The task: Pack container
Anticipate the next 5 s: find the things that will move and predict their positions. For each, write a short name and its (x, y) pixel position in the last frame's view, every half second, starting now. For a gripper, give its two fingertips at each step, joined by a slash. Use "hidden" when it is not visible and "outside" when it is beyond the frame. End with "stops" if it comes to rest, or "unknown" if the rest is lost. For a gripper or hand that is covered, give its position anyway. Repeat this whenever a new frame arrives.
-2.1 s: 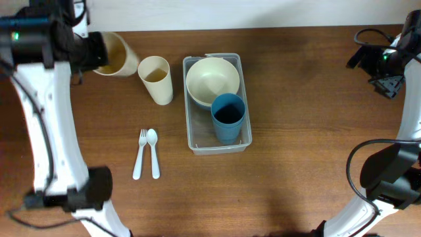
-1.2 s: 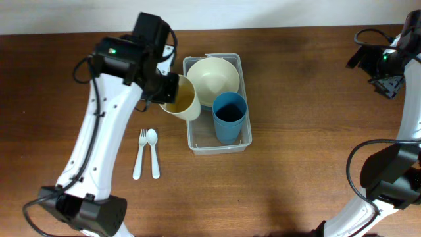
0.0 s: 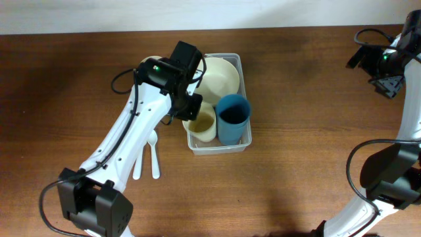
cream cup: (156, 80) hidden (156, 80) (158, 80) (160, 80) (153, 74) (173, 68) (185, 97) (199, 105) (203, 110) (203, 109)
robot's left gripper: (183, 112)/(187, 113) (179, 102)/(188, 105) (116, 64)/(141, 65) (135, 71)/(152, 69) (147, 78)/(151, 77) (137, 73)/(137, 73) (155, 66)/(155, 66) (169, 94)/(170, 94) (165, 94)/(176, 97) (136, 85)/(155, 89) (108, 125)/(124, 123)

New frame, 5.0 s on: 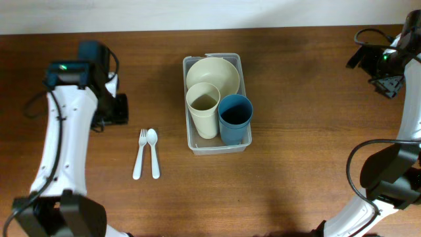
white plastic fork: (140, 153) (140, 153) (140, 154) (138, 148) (135, 138) (142, 131) hidden hidden hidden hidden hidden
stacked blue cups: (235, 119) (235, 119) (235, 119) (235, 119) (235, 119) (235, 119) (235, 119) (235, 119) (236, 118) (237, 113) (236, 106)
robot's left gripper: (108, 125)/(124, 123) (125, 141)/(140, 141) (133, 149)/(144, 149) (137, 149)/(140, 149) (136, 153)/(139, 153) (143, 121)/(146, 122) (195, 138)/(196, 142) (220, 140)/(220, 143) (221, 135)/(221, 139) (223, 123)/(221, 145) (193, 125)/(206, 157)

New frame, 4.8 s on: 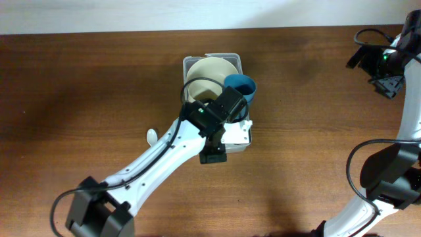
white plastic spoon: (154, 153) (154, 153) (154, 153) (154, 153) (154, 153) (154, 149) (163, 128) hidden hidden hidden (222, 145)
robot's left gripper: (210, 120)/(214, 153) (160, 138)/(188, 160) (138, 146)/(173, 141) (137, 161)/(163, 152) (146, 156)/(163, 153) (152, 157)/(154, 157) (160, 121)/(162, 122) (223, 141)/(223, 145) (223, 133)/(223, 136) (223, 126)/(225, 138) (235, 63)/(254, 86)

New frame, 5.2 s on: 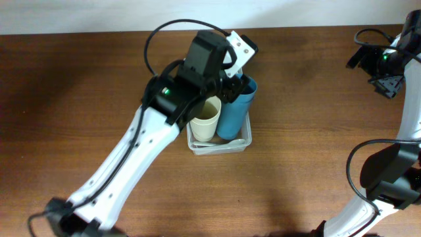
robot's left gripper: (225, 58)/(245, 76) (229, 63)/(248, 77) (225, 77)/(241, 90) (223, 85)/(236, 94) (192, 72)/(210, 82) (62, 107)/(109, 101) (55, 108)/(103, 100) stops
robot's right gripper: (349, 65)/(374, 87) (349, 65)/(374, 87) (349, 65)/(374, 87) (349, 65)/(374, 87) (349, 65)/(374, 87) (349, 65)/(374, 87) (349, 65)/(374, 87) (347, 65)/(373, 86) (309, 48)/(344, 62) (332, 60)/(379, 65) (325, 110)/(368, 114)

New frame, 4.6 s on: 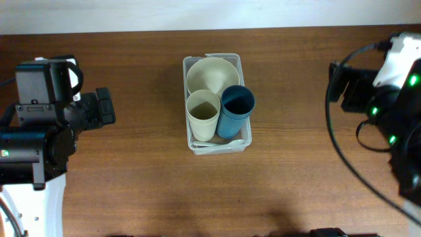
robot's left gripper: (55, 108)/(102, 100) (55, 108)/(102, 100) (55, 108)/(102, 100) (55, 108)/(102, 100) (55, 108)/(102, 100) (55, 108)/(102, 100) (50, 90)/(98, 82) (77, 137)/(119, 132) (93, 164)/(131, 159) (99, 163)/(136, 160) (104, 172)/(139, 168)
robot's right gripper: (331, 66)/(378, 69) (321, 121)/(362, 125) (308, 153)/(345, 155) (303, 158)/(338, 160) (301, 162)/(336, 164) stops

